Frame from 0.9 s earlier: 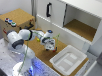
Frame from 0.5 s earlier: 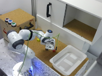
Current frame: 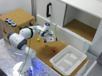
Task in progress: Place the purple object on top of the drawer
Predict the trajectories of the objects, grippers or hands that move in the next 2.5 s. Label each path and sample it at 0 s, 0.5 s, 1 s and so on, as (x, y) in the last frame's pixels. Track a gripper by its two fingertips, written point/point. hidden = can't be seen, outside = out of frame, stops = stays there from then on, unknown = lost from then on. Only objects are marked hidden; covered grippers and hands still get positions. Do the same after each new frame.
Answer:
small purple cube: (45, 41) (39, 30) (32, 22) hidden hidden hidden
gripper: (47, 40)/(45, 40) (40, 28)/(38, 29) (33, 20)/(31, 22) (27, 16)/(27, 18) (25, 17)/(25, 18) (25, 17)/(25, 18)

